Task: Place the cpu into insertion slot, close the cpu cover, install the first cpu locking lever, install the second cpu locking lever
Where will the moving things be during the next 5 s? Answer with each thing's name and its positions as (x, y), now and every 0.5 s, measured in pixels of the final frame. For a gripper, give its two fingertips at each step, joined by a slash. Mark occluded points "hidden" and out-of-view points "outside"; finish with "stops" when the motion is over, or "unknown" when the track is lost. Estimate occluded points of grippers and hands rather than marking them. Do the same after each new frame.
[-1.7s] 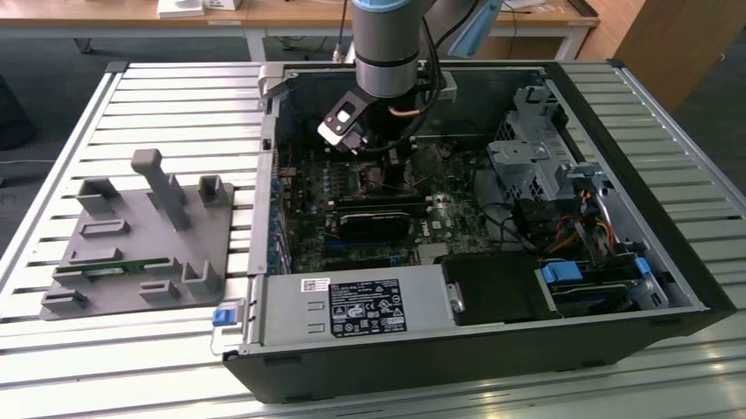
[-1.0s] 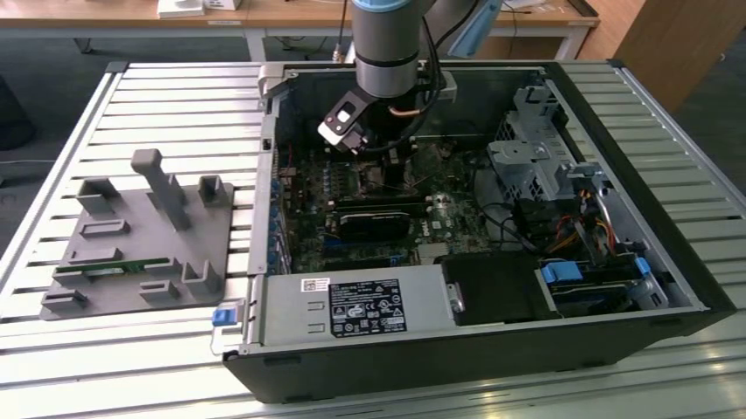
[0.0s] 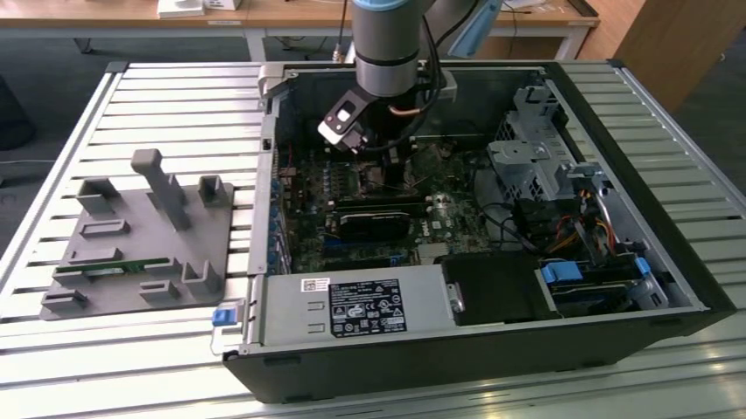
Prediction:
gripper: (388, 197)/(383, 174) (388, 196)/(383, 173) (388, 195)/(383, 171) (388, 189)/(385, 174) (388, 184)/(386, 177) (387, 179)/(387, 178) (387, 176)/(387, 176) (387, 174)/(387, 173) (387, 172)/(387, 172) stops

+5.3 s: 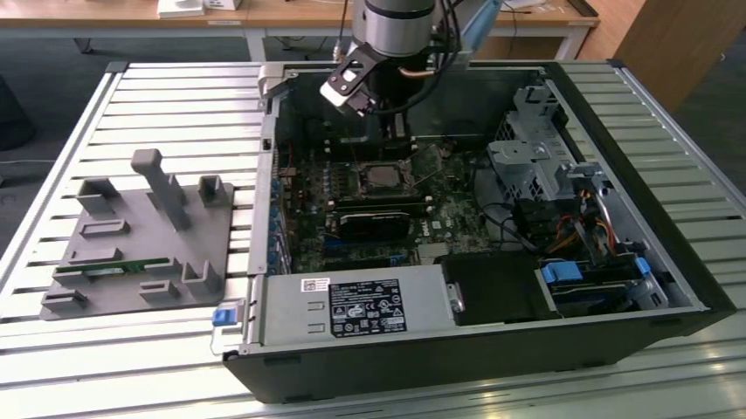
gripper: (387, 164)/(387, 164) (388, 158)/(388, 158) (388, 154)/(388, 154) (390, 159)/(390, 159) (394, 160)/(394, 160) (402, 159)/(402, 158) (403, 159)/(403, 159) (406, 159)/(406, 159) (409, 159)/(409, 159) (420, 158)/(420, 158) (422, 159)/(422, 159)

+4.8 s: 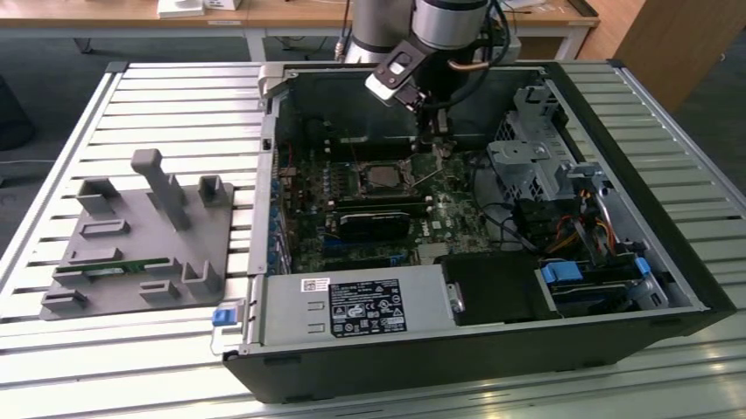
gripper: (421, 159)/(421, 159) (425, 159)/(425, 159) (430, 159)/(430, 159) (434, 160)/(434, 159) (436, 160)/(436, 160) (439, 160)/(439, 159) (444, 159)/(444, 159) (446, 158)/(446, 158) stops

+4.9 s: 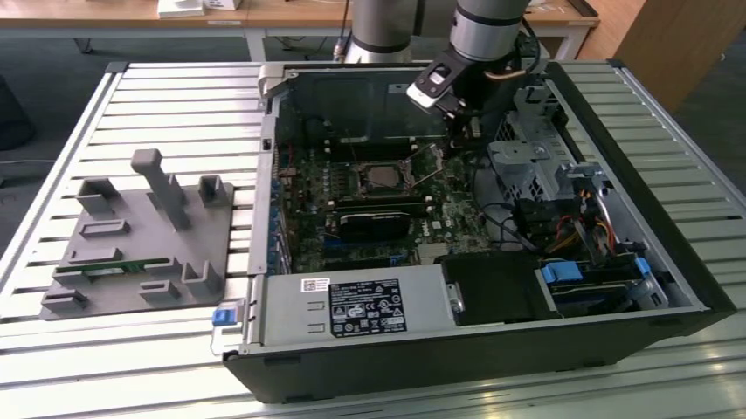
metal CPU socket cover: (424, 164) (422, 163) (419, 162) (417, 162) (414, 161) (410, 160) (408, 159) (406, 159) (404, 159) stops
gripper: (449, 162)/(449, 161) (447, 163)/(447, 163) (440, 164)/(440, 164) (433, 164)/(433, 164) (427, 165)/(427, 165) (422, 166)/(422, 165) (418, 166)/(418, 166) (414, 167)/(414, 167) (412, 169)/(412, 168) (410, 171)/(410, 170) (402, 172)/(402, 172)

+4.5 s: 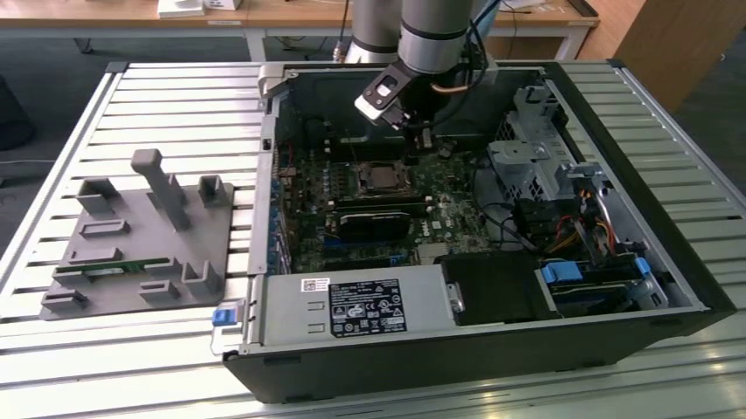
metal CPU socket cover: (402, 159) (399, 160) (396, 162) (393, 163) (390, 165) (386, 168) (385, 171) stops
gripper: (410, 171)/(410, 170) (402, 172)/(402, 172) (393, 173)/(393, 172) (391, 174)/(390, 174) (386, 176)/(386, 176) (379, 177)/(379, 177) (375, 178)/(375, 178) (372, 180)/(372, 179) stops

